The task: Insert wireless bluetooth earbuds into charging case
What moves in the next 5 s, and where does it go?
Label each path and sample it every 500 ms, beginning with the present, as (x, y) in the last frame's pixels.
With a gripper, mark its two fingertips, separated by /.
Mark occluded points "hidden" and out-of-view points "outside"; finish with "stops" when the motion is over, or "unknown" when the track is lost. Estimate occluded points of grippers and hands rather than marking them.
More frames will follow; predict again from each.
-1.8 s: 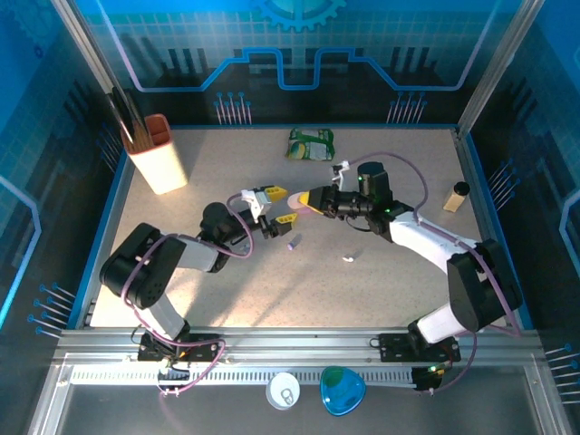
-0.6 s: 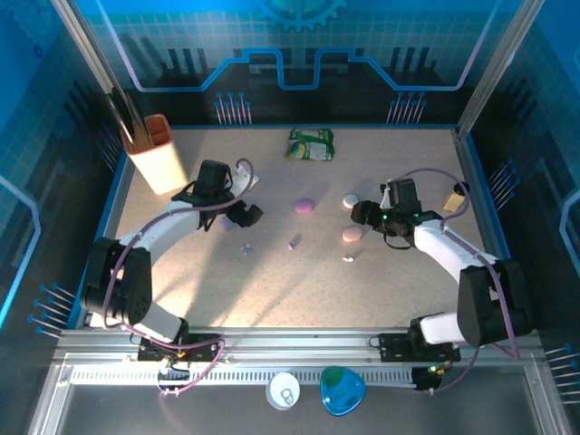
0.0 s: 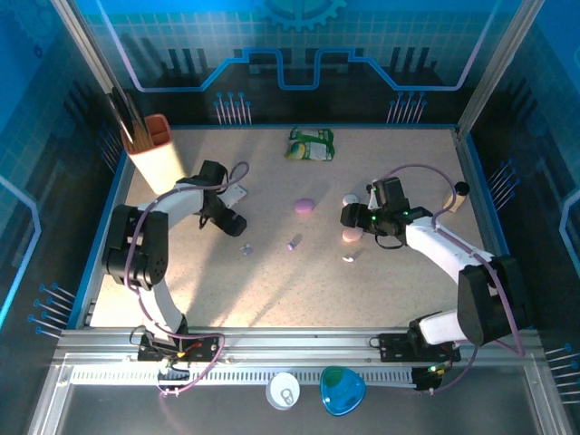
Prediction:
lavender charging case: hidden hidden hidden (266, 201) (275, 206) (277, 207) (299, 196) (306, 195) (306, 193) (301, 190) (298, 190)
robot's left gripper: (219, 212)/(238, 228) (225, 219)/(232, 226) (231, 207)/(239, 214) (263, 200)/(269, 209) (277, 203)/(281, 214) (277, 205)/(281, 217) (277, 198)/(286, 225) (273, 195)/(285, 221) (276, 192)/(284, 218) (285, 177)/(294, 209) (299, 180)/(301, 207)
robot's right gripper: (349, 214)/(369, 221) (348, 214)/(369, 219) (337, 207)/(357, 212) (302, 205)/(320, 208) (282, 205)/(297, 207) (283, 206)/(288, 207) (304, 195)/(308, 196) (315, 194)/(318, 196) (315, 190)/(317, 192) (311, 183)/(311, 186) (309, 185)/(308, 188)

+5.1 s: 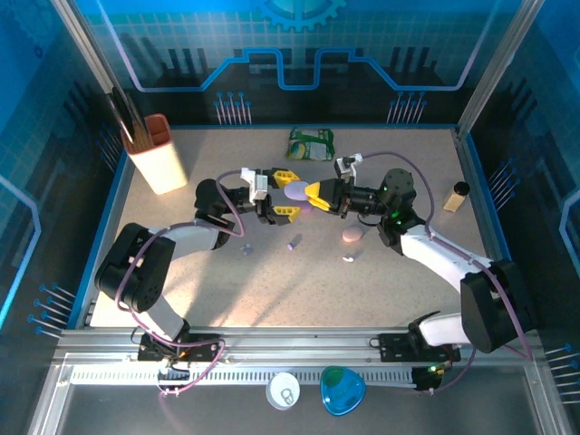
lavender charging case: (297, 190) (297, 190) (296, 190) (296, 192) (294, 199) (290, 208) (287, 210) (285, 209) (271, 198) (262, 195) (254, 192)
robot's left gripper: (300, 181)/(302, 206) (303, 186)/(304, 204) (303, 186)/(304, 201) (303, 188)/(304, 201) (299, 197)/(300, 208) (293, 208)/(294, 218) (291, 211)/(292, 222) (289, 212)/(290, 222) (275, 201)/(278, 211) (262, 196)/(266, 205) (254, 192)/(259, 200)
robot's right gripper: (308, 186)/(307, 189) (308, 185)/(307, 188) (307, 186)/(307, 189) (308, 185)/(307, 195) (315, 189)/(328, 186) (295, 215)/(311, 194) (294, 208)/(311, 188) (296, 200)/(315, 184) (311, 202)/(329, 197) (287, 235)/(302, 234) (274, 238)/(288, 238)

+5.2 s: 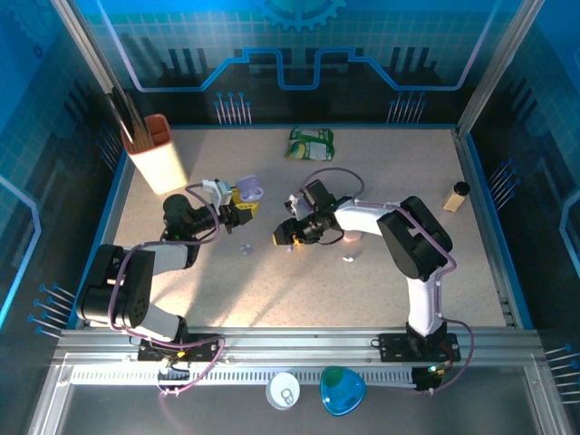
lavender charging case: (250, 190) (249, 188) (248, 188) (247, 187) (246, 187) (246, 187) (246, 187) (248, 189) (251, 190) (275, 192) (295, 198)
robot's left gripper: (254, 192)/(258, 201) (254, 191)/(258, 199) (253, 190)/(258, 199) (251, 189)/(255, 198) (251, 189)/(255, 198) (251, 190)/(255, 198) (251, 190)/(255, 199) (251, 190)/(255, 199) (256, 194)/(260, 202) (277, 196)/(281, 204) (296, 201)/(300, 210)
robot's right gripper: (277, 241)/(291, 241) (283, 248)/(297, 248) (281, 244)/(295, 243) (284, 235)/(299, 232) (283, 235)/(297, 232) (287, 241)/(298, 239) (292, 243)/(298, 242) (296, 242)/(300, 242) (320, 228)/(326, 228) (337, 213)/(342, 215) (325, 196)/(329, 197)

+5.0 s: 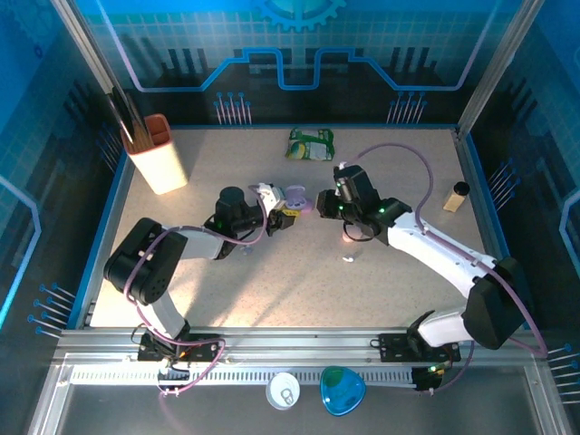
lavender charging case: (295, 198) hidden hidden hidden (265, 172) (258, 166) stops
robot's left gripper: (295, 201)/(300, 210) (304, 203)/(308, 212) (304, 202)/(309, 210) (300, 198)/(305, 206) (264, 175)/(271, 182) stops
robot's right gripper: (325, 196)/(330, 197) (304, 191)/(308, 191) (301, 193)/(305, 194) (302, 190)/(316, 191) (310, 205)/(323, 207) (263, 229)/(274, 230) (246, 238)/(256, 239) (244, 244)/(254, 244) (244, 245)/(252, 245) (245, 248)/(252, 247) (251, 250)/(255, 249)

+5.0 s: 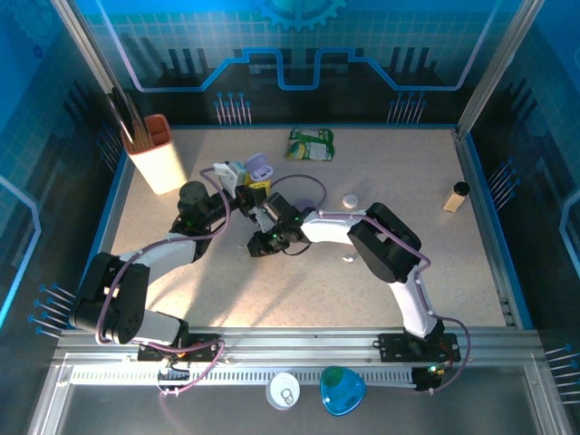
lavender charging case: (259, 169) (260, 169) (260, 169) (260, 170) (259, 172) (259, 172) (259, 172) (255, 172) (249, 172) stops
lavender earbud: (266, 171) (266, 172) (266, 172) (266, 173) (266, 175) (266, 175) (266, 175) (261, 175) (255, 175) stops
lavender earbud: (251, 254) (291, 255) hidden hidden (302, 260) (302, 260) hidden hidden (301, 266) hidden hidden
robot's left gripper: (262, 173)/(269, 180) (262, 174)/(269, 181) (262, 174)/(269, 181) (262, 174)/(269, 181) (261, 175)/(268, 182) (261, 177)/(268, 183) (262, 177)/(269, 183) (260, 178)/(267, 184) (250, 176)/(258, 181) stops
robot's right gripper: (252, 250)/(256, 249) (296, 250)/(300, 250) (304, 253)/(313, 254) (285, 258)/(297, 257) (291, 241)/(303, 240) (290, 248)/(300, 246) (297, 260)/(306, 258) (301, 260)/(314, 256) (290, 253)/(301, 246) (297, 262)/(303, 256) (302, 264)/(306, 258)

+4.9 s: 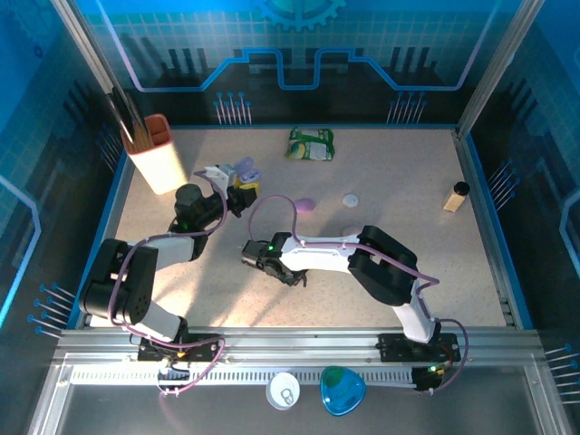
lavender charging case: (246, 171) (249, 173) (264, 189) (278, 205) (286, 216) (286, 216) (286, 216) (285, 214) (282, 212) (279, 207) (279, 205)
lavender earbud: (254, 174) (256, 176) (270, 192) (283, 210) (292, 221) hidden hidden (289, 219) hidden hidden hidden
lavender earbud: hidden hidden hidden hidden (287, 220) (285, 220) (283, 219) (279, 218) (276, 215) hidden hidden
robot's left gripper: (250, 176)/(257, 182) (250, 176)/(257, 182) (265, 193)/(270, 201) (287, 214)/(289, 223) (291, 217)/(292, 228) (291, 218)/(292, 228) (291, 218)/(292, 229) (289, 215)/(291, 226) (286, 211)/(288, 221) (282, 204)/(285, 214) (282, 202)/(285, 212)
robot's right gripper: (301, 264)/(306, 258) (305, 260)/(308, 256) (316, 235)/(321, 233) (303, 216)/(307, 214) (297, 217)/(300, 216) (296, 215)/(300, 214) (295, 215)/(300, 213) (293, 208)/(307, 203) (282, 202)/(295, 196) (288, 199)/(300, 200) (281, 205)/(286, 209)

